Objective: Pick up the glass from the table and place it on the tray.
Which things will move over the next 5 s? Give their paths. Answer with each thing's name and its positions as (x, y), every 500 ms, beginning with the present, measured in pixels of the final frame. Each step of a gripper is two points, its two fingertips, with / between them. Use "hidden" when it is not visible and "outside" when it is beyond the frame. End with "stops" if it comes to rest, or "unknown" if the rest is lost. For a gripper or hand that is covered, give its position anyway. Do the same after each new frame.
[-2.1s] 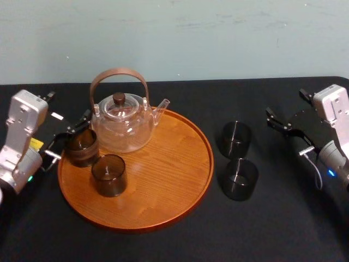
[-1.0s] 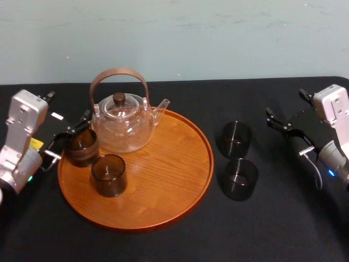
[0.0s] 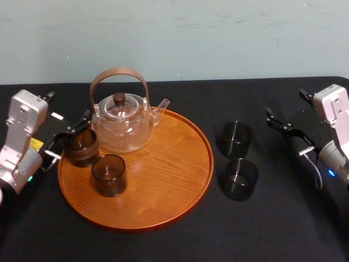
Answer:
robot's right gripper: (269, 106)/(300, 90) (263, 115)/(293, 97) (260, 138)/(289, 117) (245, 164)/(270, 141) (242, 174)/(266, 151) (241, 180)/(263, 157) (238, 186)/(260, 163) (234, 190)/(255, 167) (229, 185)/(250, 162) (220, 183)/(241, 162) (222, 182)/(240, 162)

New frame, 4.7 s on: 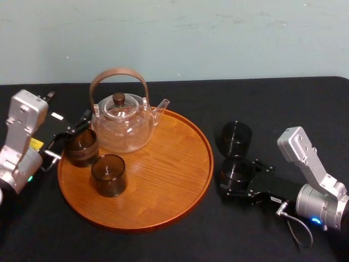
smoky glass cup: (237, 176) (237, 176) (237, 176) (228, 179) (215, 188) (192, 180) (182, 173) (173, 168) (169, 171) (169, 174) (168, 176)
robot's right gripper: (221, 183)/(241, 162) (222, 182)/(240, 162) (222, 181)/(240, 162) (216, 184)/(234, 162) (200, 199)/(215, 172) (178, 192)/(194, 166) (166, 178)/(183, 154) (158, 176)/(175, 153) (155, 180)/(171, 157) (155, 183)/(171, 160) (155, 183)/(171, 159)

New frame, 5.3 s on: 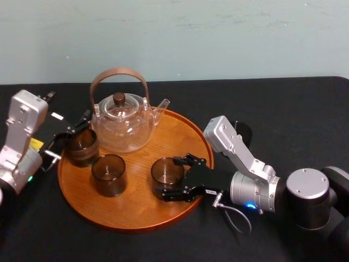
robot's right gripper: (154, 184)/(172, 158) (155, 182)/(173, 157) (161, 167)/(180, 139) (188, 164)/(207, 135) (226, 159)/(247, 134) (244, 152)/(266, 131) (251, 145)/(274, 128) (247, 142)/(270, 127) (235, 141)/(257, 126) (226, 141)/(247, 125) (223, 142)/(244, 126)

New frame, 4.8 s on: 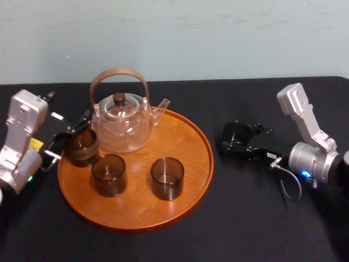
smoky glass cup: (236, 140) (236, 140) (237, 139) (236, 137) (220, 132) (197, 129) (185, 131) (183, 133) (182, 134) (182, 141) (182, 141)
robot's right gripper: (223, 141)/(244, 125) (222, 142)/(243, 127) (223, 141)/(242, 128) (223, 140)/(242, 126) (207, 135)/(225, 119) (181, 132)/(199, 114) (170, 136)/(188, 118) (169, 139)/(187, 121) (170, 138)/(187, 121) (169, 139)/(189, 120) (175, 129)/(195, 108)

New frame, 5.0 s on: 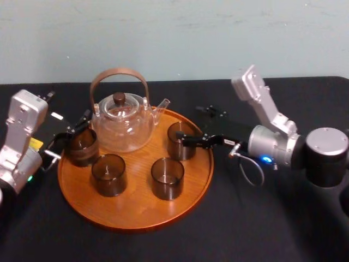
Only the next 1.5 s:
robot's right gripper: (175, 129)/(195, 108) (218, 118)/(240, 99) (251, 121)/(274, 107) (251, 120)/(275, 107)

